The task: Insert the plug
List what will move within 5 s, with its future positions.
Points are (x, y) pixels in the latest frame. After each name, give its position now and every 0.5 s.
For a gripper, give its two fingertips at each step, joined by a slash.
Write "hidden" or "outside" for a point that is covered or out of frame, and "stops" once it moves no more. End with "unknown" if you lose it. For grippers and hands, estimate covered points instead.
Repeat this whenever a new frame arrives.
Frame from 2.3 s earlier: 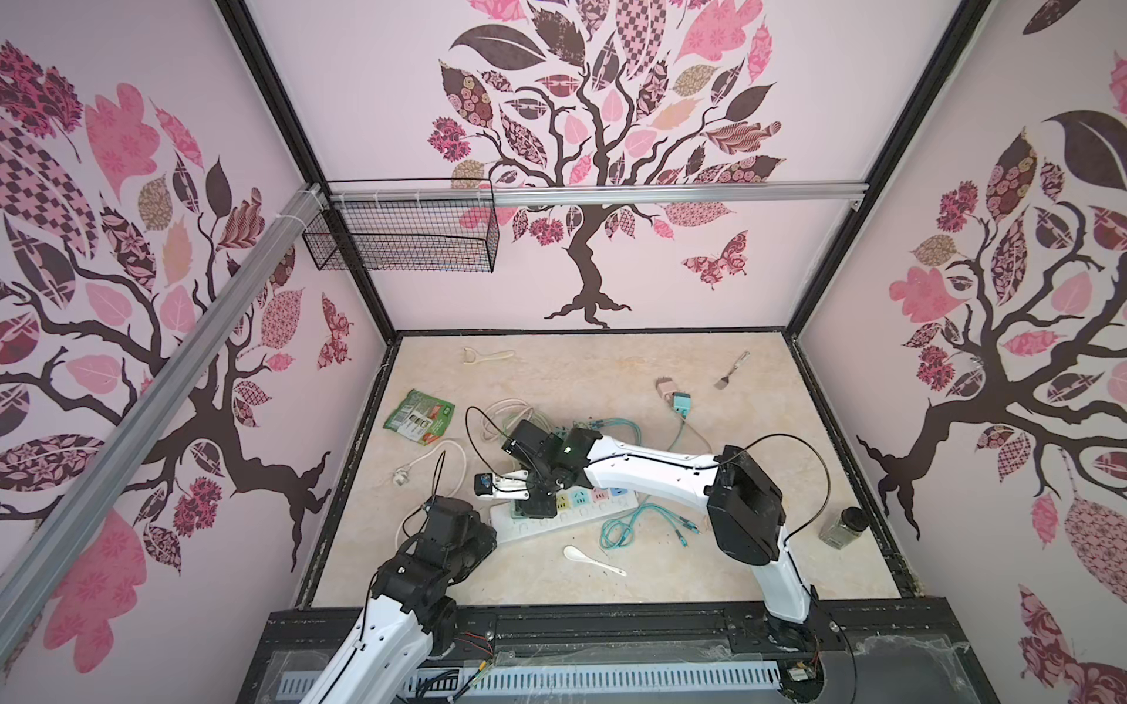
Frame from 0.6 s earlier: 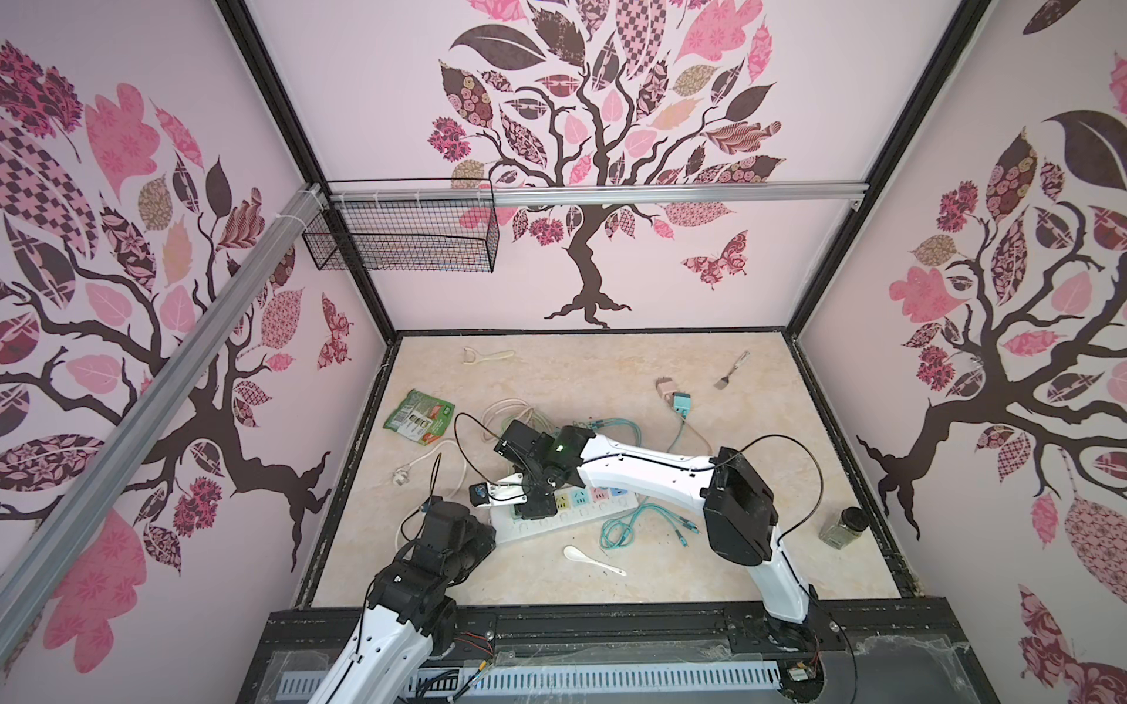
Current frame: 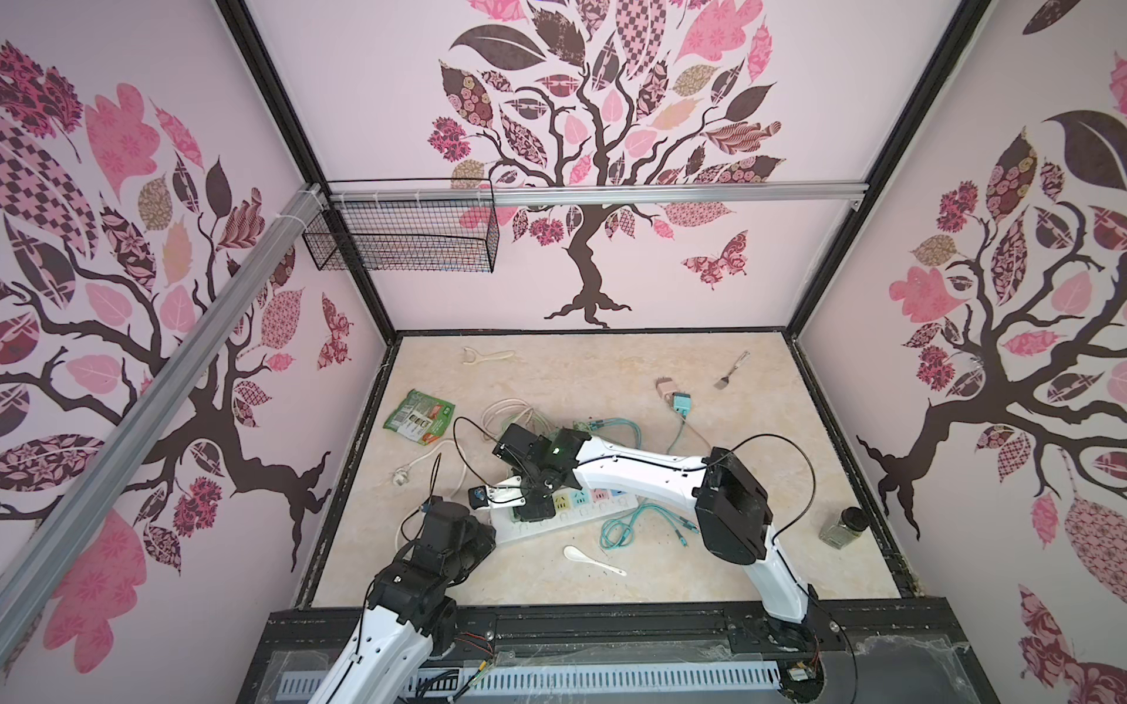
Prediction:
robot's left gripper: (486, 538)/(494, 531) (486, 537)/(493, 531) (487, 537)/(493, 531) (486, 537)/(493, 531) (486, 537)/(494, 530) (485, 537)/(494, 529) (485, 540)/(494, 531) (485, 532)/(496, 522) (477, 507)/(496, 494) (476, 494)/(502, 483) (476, 494)/(505, 485)
robot's right gripper: (518, 518)/(515, 504) (518, 519)/(515, 506) (518, 519)/(516, 505) (519, 517)/(517, 503) (521, 523)/(519, 505) (521, 530)/(520, 506) (537, 529)/(537, 498) (565, 518)/(572, 484) (612, 437)/(637, 417) (648, 390)/(678, 382) (652, 382)/(679, 374)

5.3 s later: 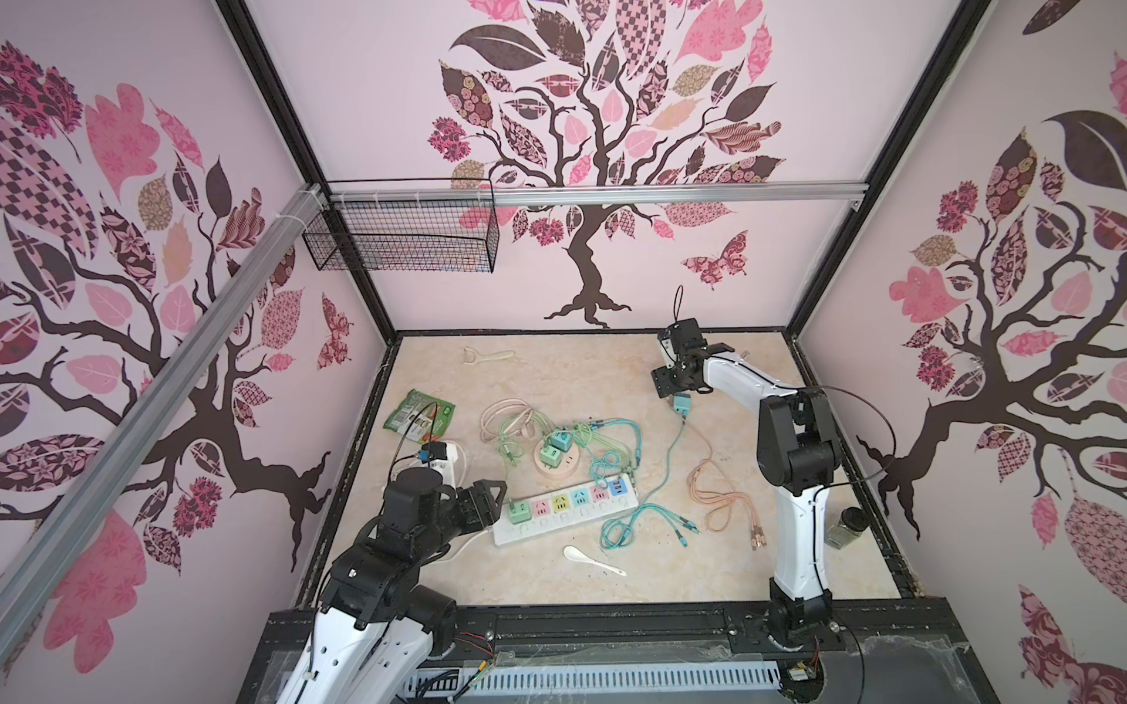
pink plug: hidden hidden hidden hidden (659, 367) (637, 385) (614, 415) (601, 439) (592, 453) stops
robot's left gripper: (477, 494)/(505, 486) (477, 494)/(506, 486) (478, 494)/(507, 486) (480, 494)/(509, 486) (491, 487)/(519, 480) (521, 471)/(544, 467) (544, 464)/(563, 457) (567, 459)/(584, 455) stops
robot's right gripper: (657, 386)/(682, 378) (656, 393)/(677, 386) (657, 396)/(674, 390) (655, 395)/(669, 390) (657, 372)/(672, 368) (632, 391)/(646, 382) (616, 441)/(626, 426) (600, 460)/(608, 441) (587, 472)/(594, 451) (581, 476)/(588, 455) (579, 474)/(591, 444)

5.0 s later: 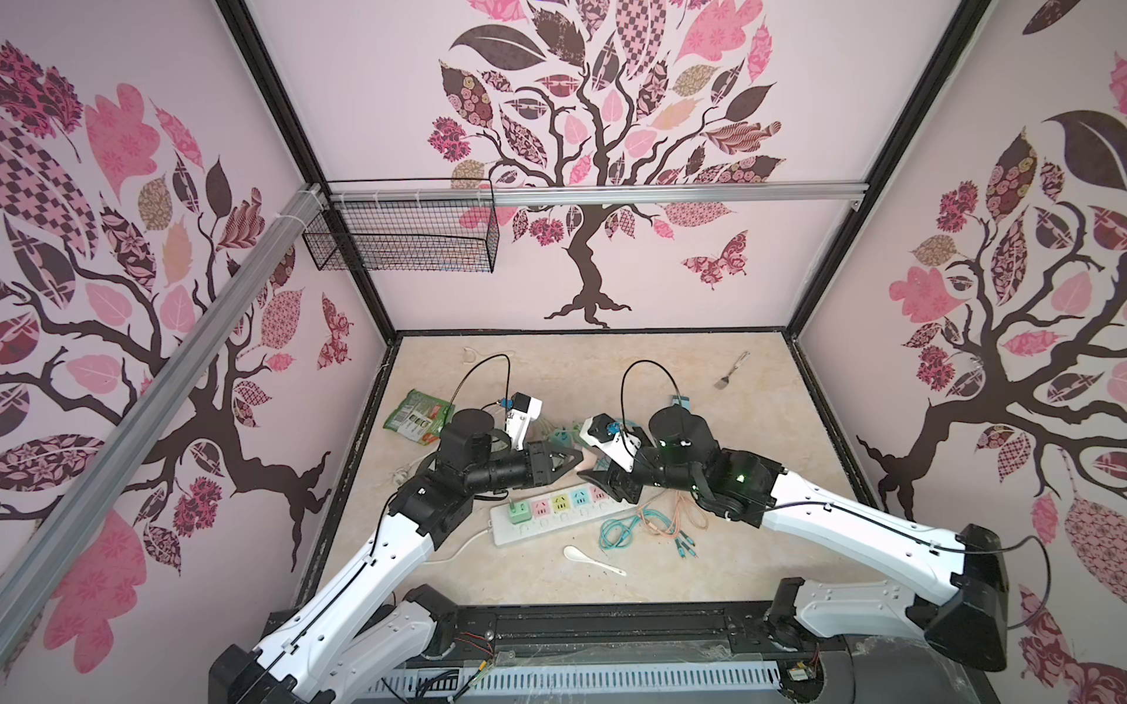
pink plug: (586, 456) (588, 444) (597, 432) (614, 431) (613, 428) (614, 429) (611, 428) (607, 429) (610, 432) (606, 434) (594, 414)
robot's left gripper: (574, 459)/(581, 457) (574, 442)/(580, 442) (583, 424)/(588, 427) (603, 425)/(608, 431) (602, 421)/(607, 428) (602, 424)/(606, 432) (603, 426)/(607, 435) (600, 428)/(605, 436) (566, 438)/(579, 459) (508, 466)/(531, 469) (472, 504)/(500, 493)
robot's right gripper: (579, 474)/(591, 444) (601, 483)/(613, 451) (599, 479)/(600, 464) (613, 459)/(610, 448) (618, 450)/(614, 441) (616, 442)/(612, 435) (614, 436)/(609, 428) (611, 437)/(607, 430) (615, 435)/(617, 428) (612, 435)/(618, 426) (591, 439)/(598, 429)

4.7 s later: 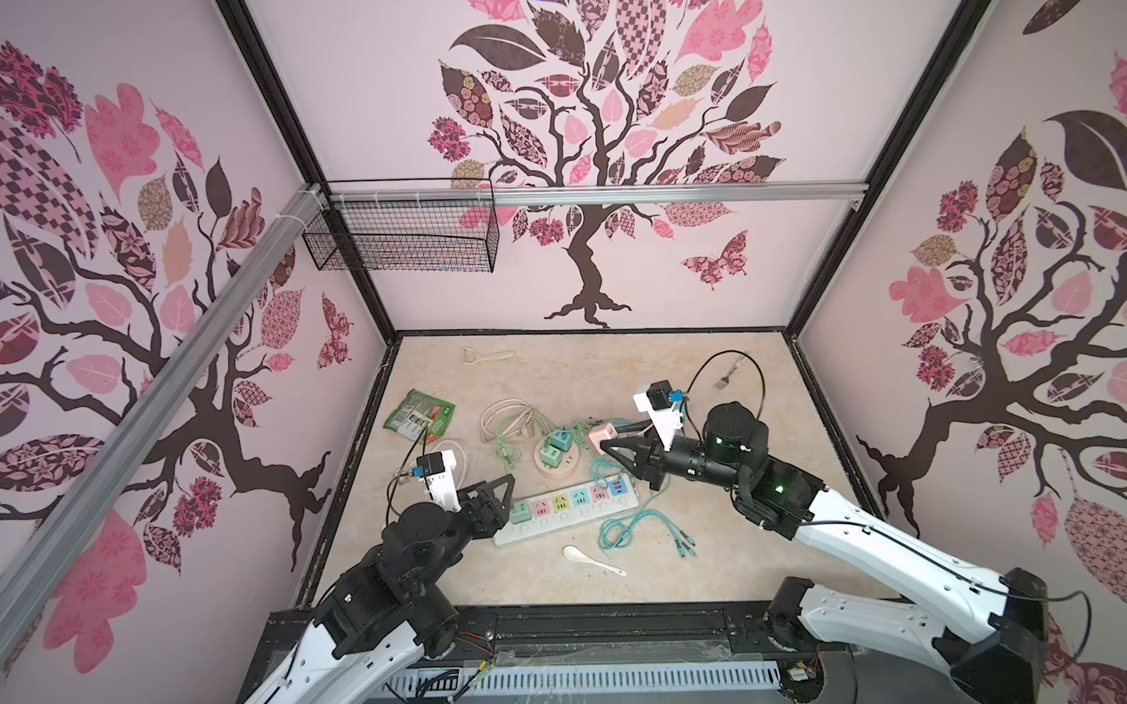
pink plug: (602, 436) (588, 399) (574, 361) (568, 405) (564, 453) (556, 476) (560, 490) stops
robot's left gripper: (488, 484)/(514, 479) (465, 510)/(493, 498) (457, 516)/(485, 503) (461, 518)/(489, 505) (474, 526)/(498, 513) (484, 533)/(500, 524) (488, 537)/(500, 529) stops
robot's right gripper: (601, 444)/(608, 434) (589, 424)/(595, 414) (572, 366)/(578, 359) (571, 422)/(576, 415) (568, 454)/(571, 446) (556, 480)/(558, 469) (560, 504)/(562, 492) stops

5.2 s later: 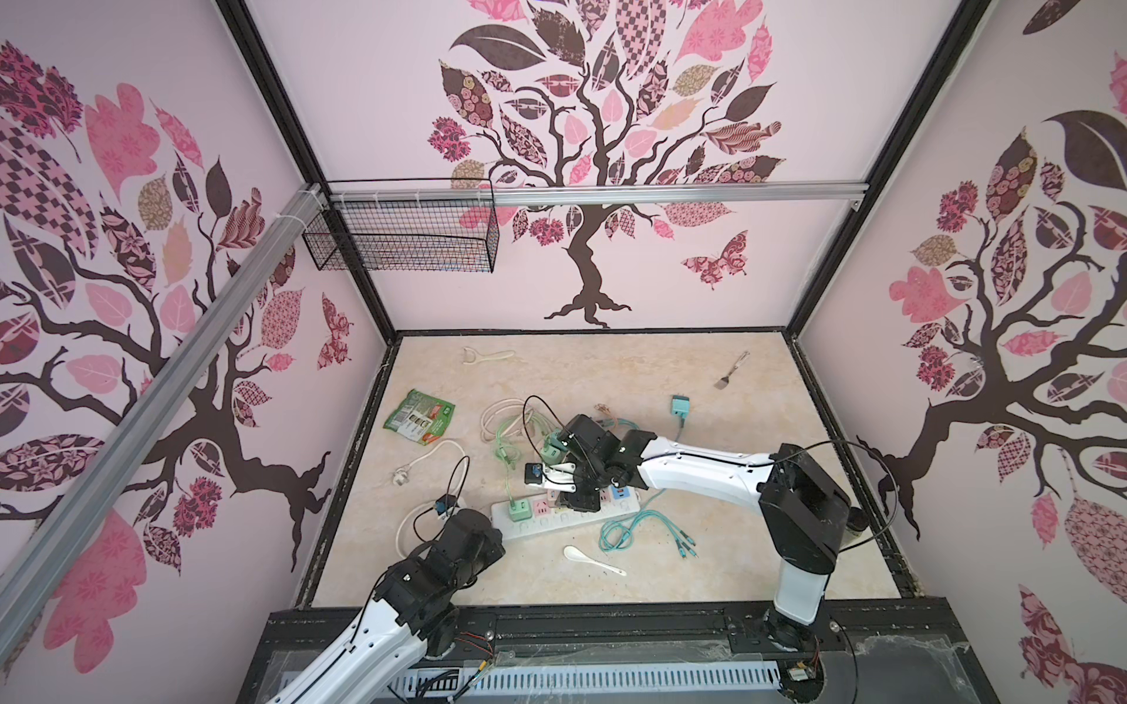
robot's left gripper: (492, 540)/(500, 535) (492, 540)/(499, 535) (492, 540)/(499, 535) (492, 539)/(499, 535) (491, 539)/(499, 534) (491, 538)/(499, 533) (491, 538)/(499, 533) (491, 538)/(499, 533) (491, 538)/(499, 533) (487, 533)/(500, 525) (484, 515)/(505, 505)
robot's right gripper: (558, 504)/(558, 491) (562, 504)/(562, 491) (564, 504)/(564, 491) (564, 505)/(564, 492) (565, 506)/(564, 493) (565, 507)/(564, 494) (565, 507)/(564, 494) (569, 509)/(568, 492) (574, 509)/(575, 483) (594, 523)/(598, 492) (605, 496)/(622, 460)

